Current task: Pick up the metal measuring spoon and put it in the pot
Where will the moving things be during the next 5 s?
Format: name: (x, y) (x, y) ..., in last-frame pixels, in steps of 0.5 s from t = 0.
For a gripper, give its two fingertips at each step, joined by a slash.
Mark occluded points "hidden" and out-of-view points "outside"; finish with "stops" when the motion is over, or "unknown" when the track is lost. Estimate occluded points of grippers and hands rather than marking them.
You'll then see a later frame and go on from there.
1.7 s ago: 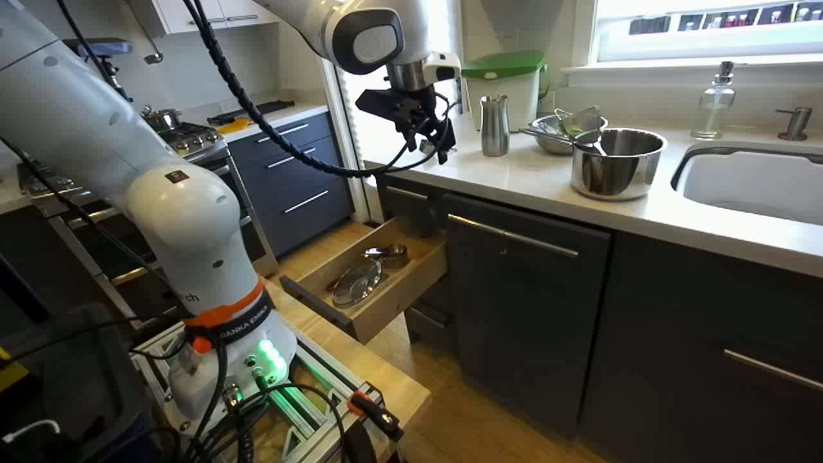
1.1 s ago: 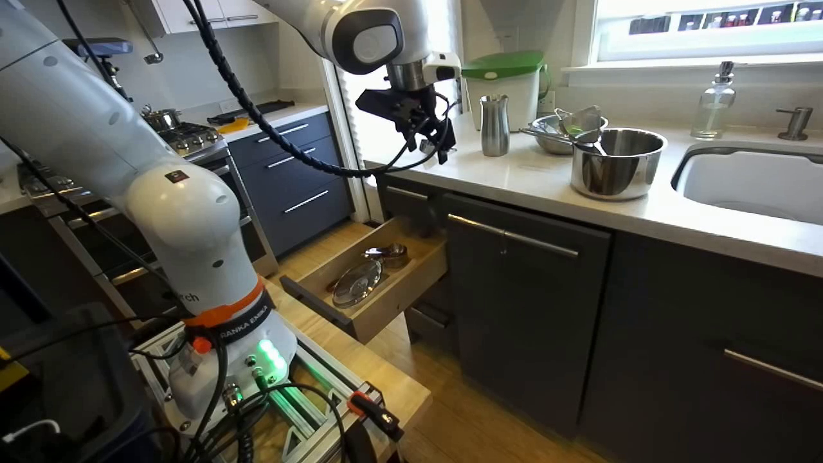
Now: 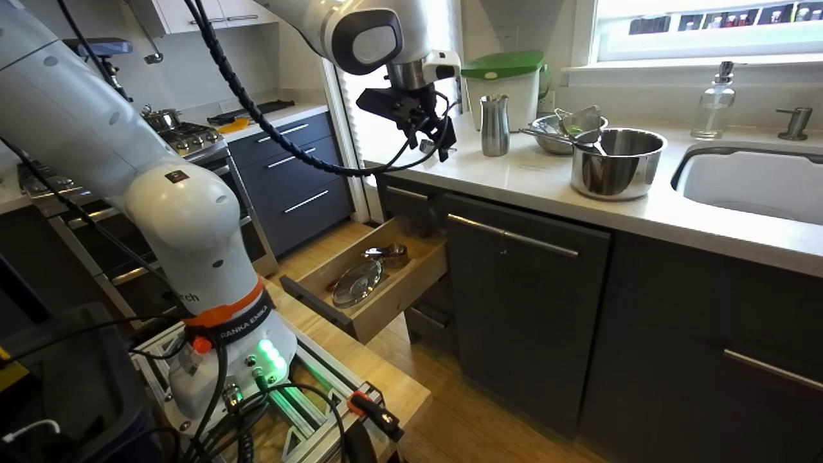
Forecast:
metal measuring spoon: (435, 148) (435, 148) (435, 148) (435, 148) (435, 148) (435, 148) (435, 148) (435, 148) (435, 148) (427, 132) (426, 99)
gripper: (444, 159)/(416, 148) (452, 93)/(426, 81) (458, 60)/(433, 43) (449, 89)/(425, 76) (436, 124)/(413, 121) (435, 128)/(410, 126) (436, 132)/(408, 135) (433, 138)/(408, 142) (426, 143)/(415, 145) (421, 142)/(420, 142) (412, 100)/(411, 101)

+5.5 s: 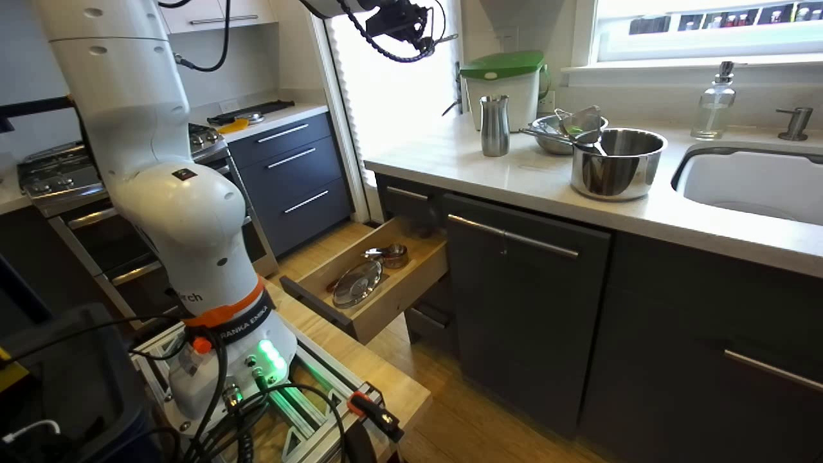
metal measuring spoon: (433, 44) (445, 32) (485, 1) hidden (583, 4) (599, 22) (607, 36) (611, 79) (622, 109) (634, 138) (634, 152)
gripper: (420, 47)/(419, 47) (433, 33)/(432, 34) outside outside outside (585, 3)/(585, 1) (598, 10)/(598, 9) (606, 50)/(606, 49) (660, 60)/(661, 58) (656, 95)/(656, 93) (644, 119)/(645, 118)

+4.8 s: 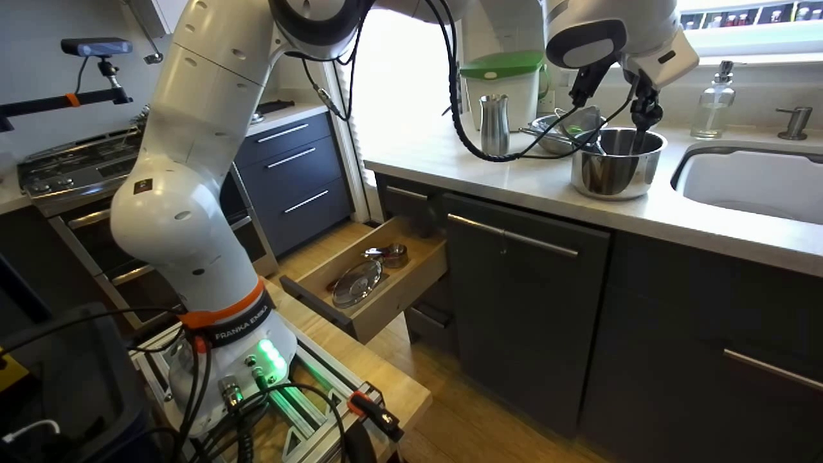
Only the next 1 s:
gripper: (652, 108)/(652, 107) (628, 137)/(629, 132) (636, 105)/(642, 78)

